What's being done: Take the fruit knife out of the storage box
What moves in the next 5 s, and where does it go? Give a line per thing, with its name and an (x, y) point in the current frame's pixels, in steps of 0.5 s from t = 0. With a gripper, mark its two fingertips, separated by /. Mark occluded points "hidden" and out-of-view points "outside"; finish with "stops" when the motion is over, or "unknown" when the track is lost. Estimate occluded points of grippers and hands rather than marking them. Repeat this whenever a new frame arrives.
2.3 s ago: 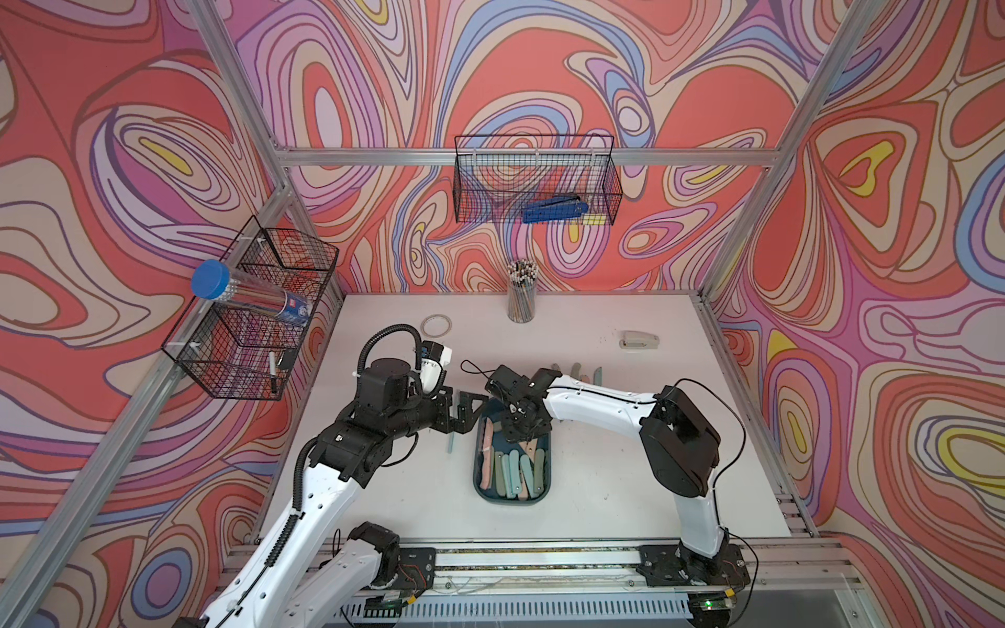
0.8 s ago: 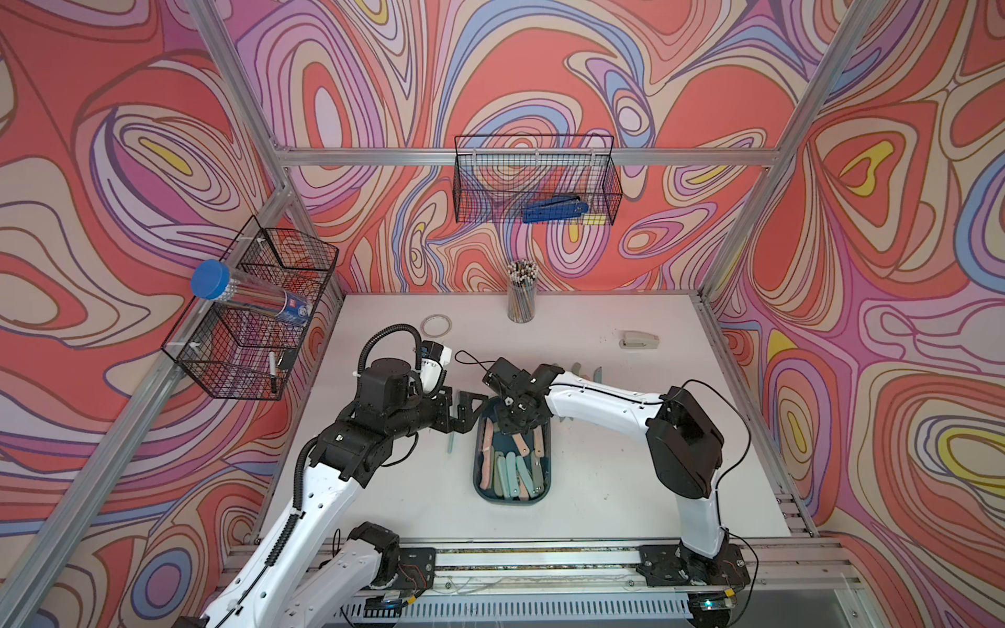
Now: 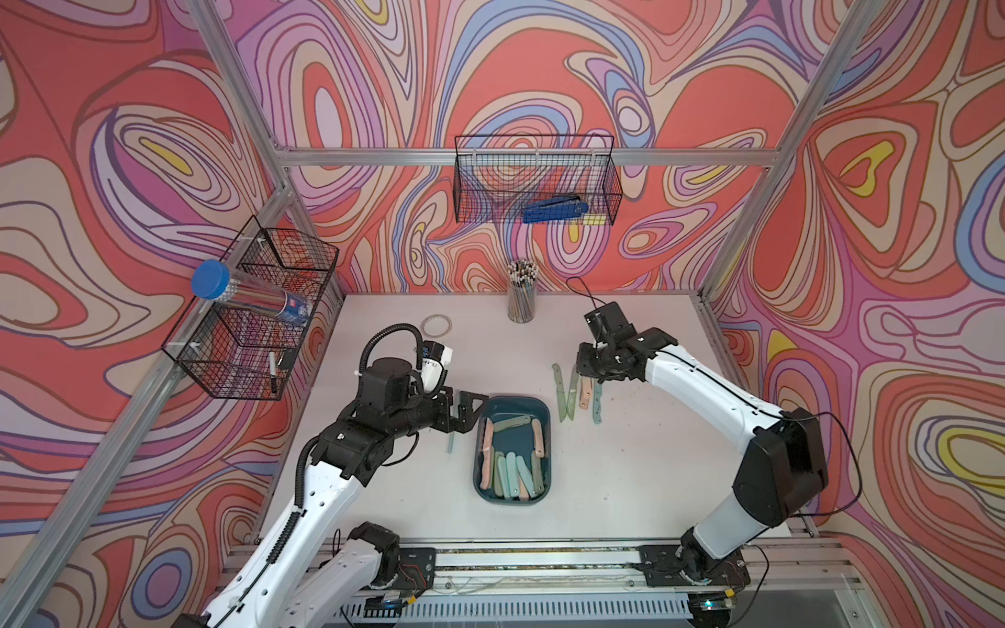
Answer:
peach folding knife: (595, 377) (609, 394) (610, 395) (611, 396) (611, 396) hidden hidden hidden hidden hidden (611, 396)
robot's right gripper: (580, 366)/(589, 368) (605, 385)/(613, 387) (604, 387)/(612, 388) (604, 387)/(616, 389) (604, 376)/(618, 378) (558, 379)/(573, 377) (510, 424)/(522, 416) (503, 428)/(515, 416) (506, 429)/(516, 416) (507, 432)/(516, 421) (507, 436)/(513, 430)

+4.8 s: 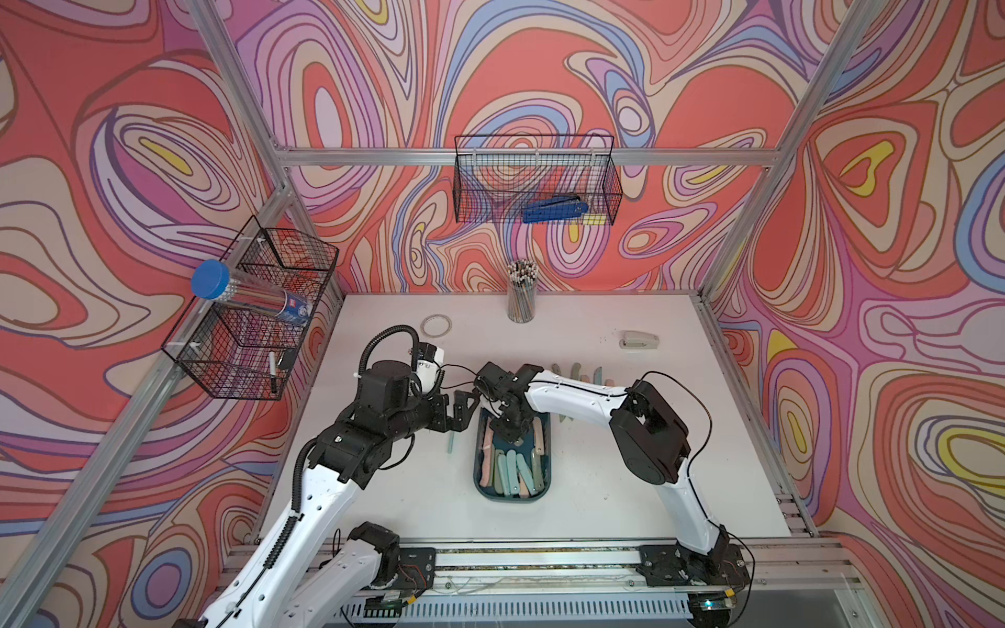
olive folding knife: hidden hidden (519, 417) (547, 398) (616, 386) stops
robot's left gripper: (441, 391)/(479, 398) (441, 392)/(479, 398) (441, 391)/(479, 398) (442, 392)/(480, 398) (446, 394)/(483, 400) (446, 394)/(483, 400) (446, 394)/(483, 400) (445, 394)/(483, 400) (446, 395)/(484, 401) (483, 418)/(516, 421) (511, 428)/(540, 432)
robot's right gripper: (506, 437)/(513, 429) (510, 433)/(516, 428) (508, 419)/(516, 415) (536, 391)/(545, 389) (615, 388)/(624, 389) (623, 399)/(631, 400) (618, 389)/(627, 389) (616, 388)/(630, 388) (620, 370)/(636, 372) (617, 375)/(634, 377) (618, 377)/(635, 380)

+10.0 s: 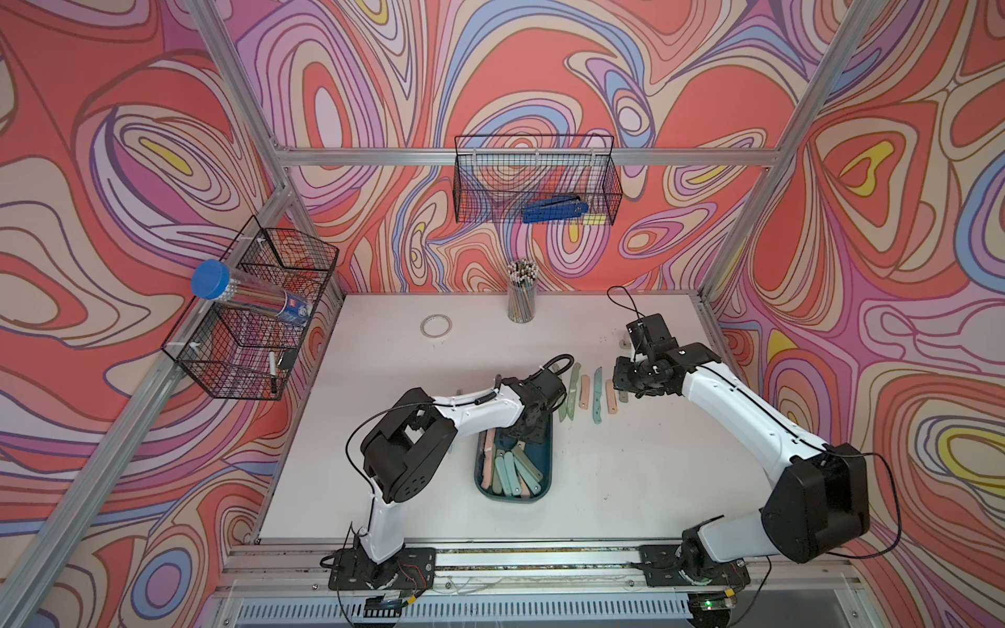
peach folding knife: (523, 435) (517, 427) (484, 408) (445, 413) (443, 415) (440, 417) (438, 419) (435, 421) (435, 421) (435, 421) hidden
robot's left gripper: (520, 431)/(528, 434) (520, 422)/(529, 424) (470, 397)/(479, 397) (443, 414)/(452, 414) (433, 409)/(442, 410) (435, 417)/(451, 417) (430, 416)/(451, 417) (433, 417)/(454, 418) (437, 401)/(459, 400) (442, 406)/(470, 407) (435, 402)/(473, 404)
robot's right gripper: (614, 379)/(631, 383) (614, 379)/(631, 383) (611, 381)/(629, 384) (610, 381)/(627, 385) (609, 381)/(626, 384) (607, 381)/(624, 385) (606, 381)/(623, 385) (605, 380)/(622, 384) (598, 383)/(615, 386) (527, 405)/(544, 401) (514, 441)/(529, 436)

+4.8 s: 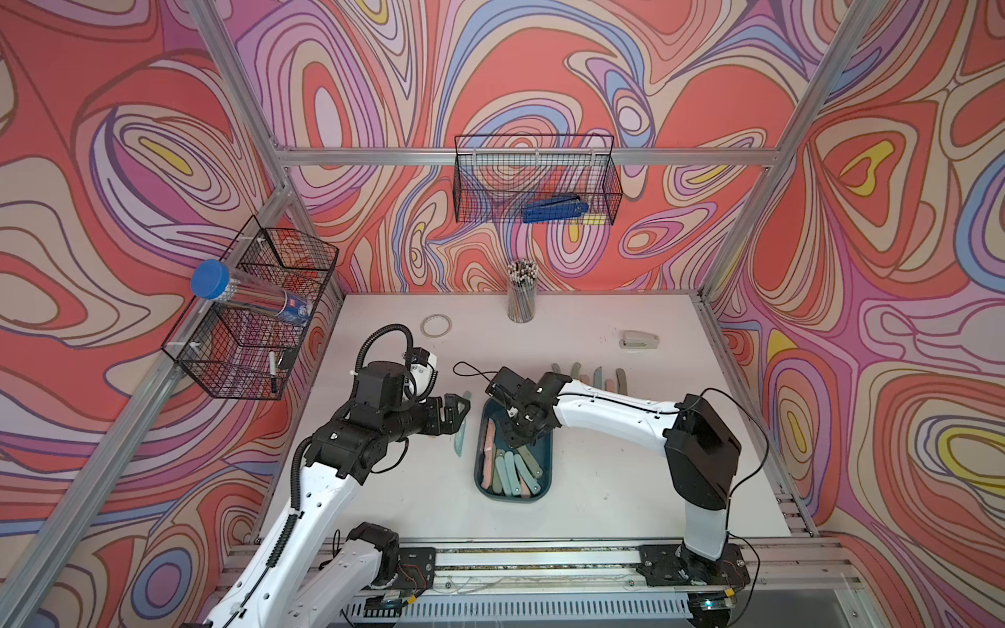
olive folding knife: (528, 457) (529, 458) (529, 458) (535, 451) (561, 415) (588, 386) (614, 387) (634, 388) stops
robot's right gripper: (507, 439)/(524, 433) (517, 447)/(531, 442) (520, 452)/(531, 448) (520, 448)/(528, 445) (517, 414)/(525, 412) (597, 376)/(605, 377) (631, 391)/(639, 392) (629, 381)/(638, 382) (629, 382)/(642, 383) (570, 374)/(586, 375) (503, 423)/(518, 425)

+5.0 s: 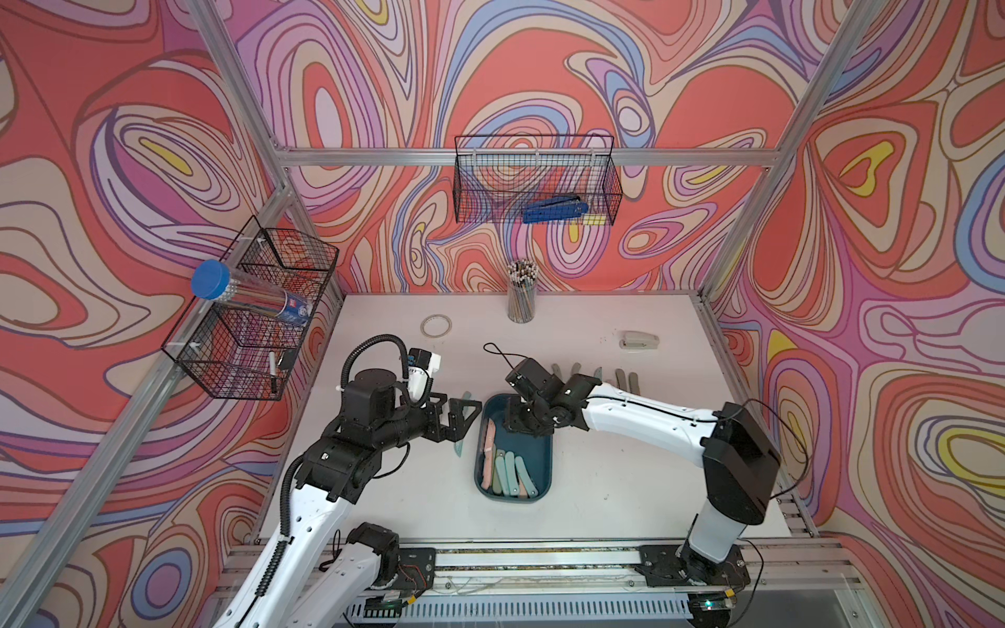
mint folding knife: (504, 476) (504, 476) (504, 476) (506, 467) (509, 457) (512, 445) (513, 443) (513, 443) (514, 442) (515, 436) (564, 401)
mint folding knife: (512, 473) (512, 473) (512, 473) (515, 463) (518, 451) (526, 439) stops
robot's right gripper: (503, 423)/(518, 425) (490, 435)/(509, 437) (494, 463)/(514, 462) (498, 472)/(518, 469) (497, 461)/(514, 459) (513, 424)/(529, 424) (517, 419)/(535, 418) (506, 436)/(524, 435) (509, 438)/(520, 437) (509, 432)/(519, 432) (540, 380)/(549, 380)

